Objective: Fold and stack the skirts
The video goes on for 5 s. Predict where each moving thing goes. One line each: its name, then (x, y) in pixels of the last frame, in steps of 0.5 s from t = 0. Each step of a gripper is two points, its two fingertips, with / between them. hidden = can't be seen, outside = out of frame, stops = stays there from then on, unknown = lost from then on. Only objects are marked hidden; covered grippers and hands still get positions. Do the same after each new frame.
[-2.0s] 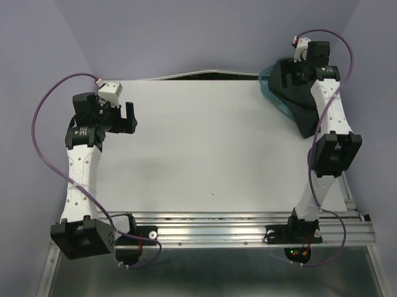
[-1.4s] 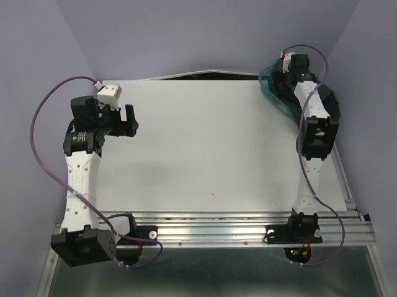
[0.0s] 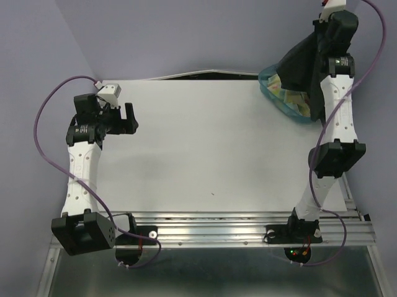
dark dotted skirt: (307, 69) (274, 65) (233, 117) (210, 144) (210, 144) (210, 144) (210, 144) (211, 143) (212, 135) (209, 124) (200, 95)
robot's left gripper: (117, 123)/(137, 124) (115, 114)/(135, 115) (120, 124)/(139, 132) (150, 150)/(162, 162) (163, 153)/(171, 159) (169, 157)/(176, 160) (168, 156)/(174, 157) (174, 156)/(174, 156) (160, 126)/(160, 126) (153, 109)/(153, 109) (160, 71)/(160, 71)
robot's right gripper: (324, 26)/(324, 26) (277, 17)/(277, 17) (238, 115)/(238, 115) (243, 137)/(256, 134) (246, 151)/(259, 148) (238, 169)/(246, 169) (235, 169)/(241, 169) (236, 167)/(236, 167) (248, 122)/(248, 122) (259, 91)/(259, 91) (248, 61)/(248, 61)

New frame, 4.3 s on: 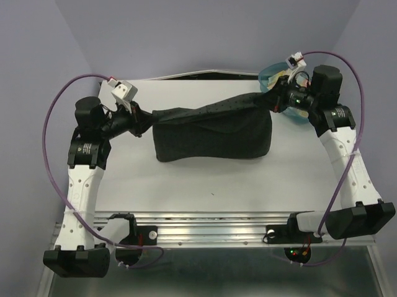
dark dotted skirt: (214, 130) (204, 118) (195, 67) (198, 108) (198, 129) (198, 133) (198, 133) (184, 141) (189, 150) (189, 150) (198, 160)
robot's left gripper: (157, 116)/(157, 116) (157, 83)/(157, 83) (156, 51)/(156, 51) (164, 143)/(164, 143) (158, 150)/(160, 152) (146, 142)/(154, 150) (155, 147)/(160, 149) (155, 133)/(159, 134) (170, 113)/(177, 116) (154, 132)/(162, 136) (165, 153)/(171, 156)
robot's right gripper: (257, 97)/(257, 97) (252, 79)/(252, 79) (250, 50)/(250, 50) (239, 135)/(239, 135) (242, 155)/(244, 155) (247, 138)/(258, 136) (236, 127)/(244, 126) (230, 152)/(232, 151) (219, 156)/(222, 153) (221, 142)/(223, 140) (233, 162)/(235, 160)

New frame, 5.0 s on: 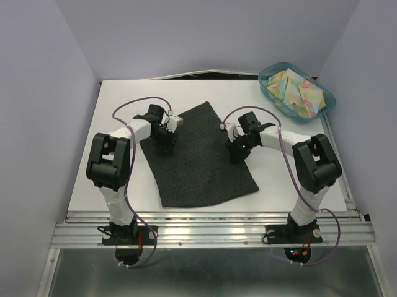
dark dotted skirt: (198, 161) (210, 168) (210, 168) (210, 168) (210, 168) (213, 165) (215, 161) (215, 159) (216, 158) (220, 152) (210, 136)
robot's left gripper: (167, 152)/(172, 155) (187, 143)/(192, 148) (182, 106)/(188, 112) (181, 111)/(186, 116) (177, 117)/(181, 120) (180, 120)/(180, 120) (178, 119)/(178, 119) (175, 118)/(177, 120) (176, 119)/(180, 122) (177, 119)/(177, 119) (169, 99)/(169, 99)
robot's right gripper: (233, 164)/(235, 161) (234, 176)/(238, 171) (238, 116)/(247, 108) (243, 121)/(250, 114) (245, 124)/(248, 121) (246, 119)/(246, 119) (246, 114)/(246, 114) (245, 114)/(246, 114) (245, 111)/(246, 111) (246, 102)/(246, 102) (250, 89)/(250, 89)

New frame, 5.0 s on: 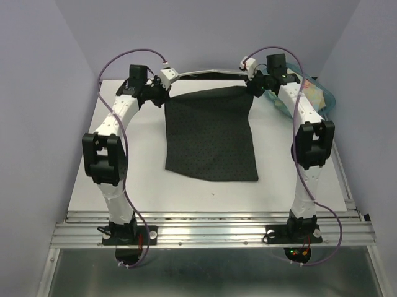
dark dotted skirt: (210, 135) (210, 149) (210, 154) (209, 157) (209, 158) (209, 158) (205, 153) (203, 151) (201, 151) stops
robot's left gripper: (169, 98)/(169, 98) (165, 132)/(165, 132) (167, 152)/(167, 152) (166, 149)/(167, 150) (164, 151)/(169, 165) (169, 157)/(170, 160) (177, 177)/(178, 182) (181, 159)/(183, 175) (170, 172)/(168, 186) (170, 178)/(170, 180) (177, 168)/(177, 169)
robot's right gripper: (249, 90)/(249, 90) (245, 125)/(245, 125) (246, 146)/(246, 146) (245, 152)/(247, 147) (240, 166)/(247, 148) (239, 181)/(243, 172) (235, 145)/(239, 139) (224, 122)/(231, 114) (220, 153)/(226, 149) stops

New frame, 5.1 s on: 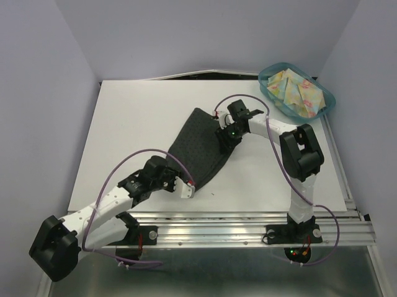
dark dotted skirt: (200, 151) (199, 151) (201, 152) (203, 158) (203, 164) (198, 175) stops
robot's left gripper: (176, 170)/(175, 177) (179, 177)/(176, 186) (180, 180)/(180, 180) (184, 189)/(183, 190) (193, 179)/(192, 179) (196, 170)/(196, 171) (195, 157)/(195, 157) (199, 133)/(198, 148) (174, 131)/(184, 149) (177, 144)/(184, 150) (180, 152)/(188, 157)
robot's right gripper: (221, 152)/(226, 149) (221, 152)/(226, 148) (217, 144)/(227, 136) (215, 119)/(225, 113) (210, 139)/(213, 137) (200, 157)/(202, 155) (200, 160)/(202, 158) (199, 160)/(202, 158) (202, 137)/(209, 132) (208, 154)/(215, 148) (204, 175)/(210, 168)

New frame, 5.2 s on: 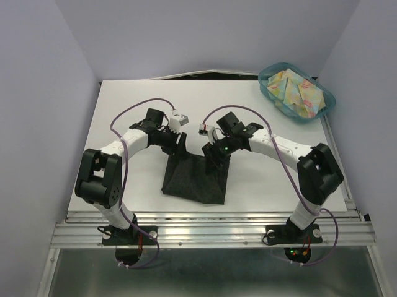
dark dotted skirt: (197, 178) (197, 177) (197, 176) (198, 173) (198, 172) (198, 172) (197, 169) (184, 147) (169, 123) (159, 108) (158, 106)
robot's left gripper: (181, 153)/(188, 157) (182, 155)/(182, 155) (181, 155)/(181, 155) (180, 154)/(180, 154) (162, 113)/(179, 122) (182, 164)/(200, 170) (188, 168)/(206, 172) (163, 138)/(181, 139) (146, 107)/(162, 110) (146, 98)/(162, 103) (132, 52)/(153, 62)
robot's right gripper: (205, 174)/(210, 168) (215, 170)/(215, 170) (223, 168)/(223, 168) (223, 166)/(223, 166) (219, 145)/(233, 139) (237, 139)/(254, 135) (240, 138)/(258, 134) (244, 138)/(261, 134) (246, 140)/(263, 136) (245, 140)/(262, 137) (250, 116)/(269, 113)

